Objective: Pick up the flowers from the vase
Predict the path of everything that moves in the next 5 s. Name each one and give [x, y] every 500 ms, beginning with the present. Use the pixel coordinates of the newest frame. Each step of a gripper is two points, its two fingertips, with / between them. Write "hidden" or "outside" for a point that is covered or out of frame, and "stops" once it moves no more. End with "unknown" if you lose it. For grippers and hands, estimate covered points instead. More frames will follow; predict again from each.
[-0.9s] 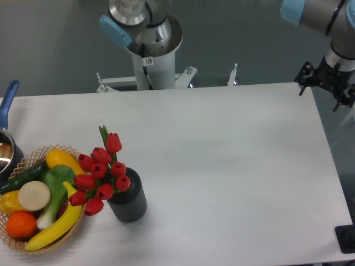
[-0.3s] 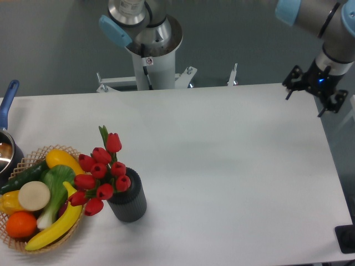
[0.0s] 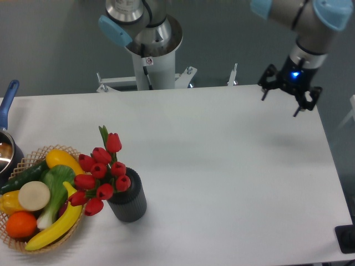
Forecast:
red tulip bouquet: [103, 176] [103, 176] [103, 176] [103, 176] [103, 176] [103, 176] [103, 176] [103, 176] [100, 174] [104, 175] [110, 173]
dark ribbed cylindrical vase: [126, 194] [126, 194] [126, 194] [126, 194] [126, 194] [126, 194] [126, 194] [126, 194] [126, 194] [122, 191] [121, 187]
gripper: [295, 113]/[266, 98] [248, 118]/[219, 103] [224, 126]/[195, 108] [180, 160]/[156, 136] [163, 176]/[140, 149] [152, 181]/[129, 153] [141, 189]/[120, 159] [131, 190]/[111, 160] [123, 188]/[107, 162] [117, 179]/[112, 172] [123, 176]/[119, 170]

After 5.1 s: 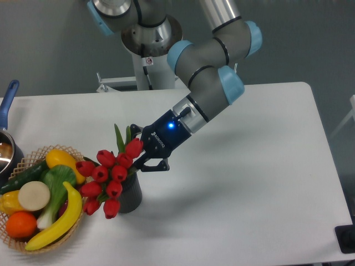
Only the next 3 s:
red tulip bouquet: [112, 172] [113, 163] [114, 154] [121, 142] [139, 132] [171, 134] [238, 155]
gripper: [123, 174]/[119, 168] [129, 166]/[124, 161] [126, 157]/[121, 151] [129, 145]/[124, 138] [146, 135]/[140, 128] [172, 135]/[167, 130] [241, 151]/[238, 150]

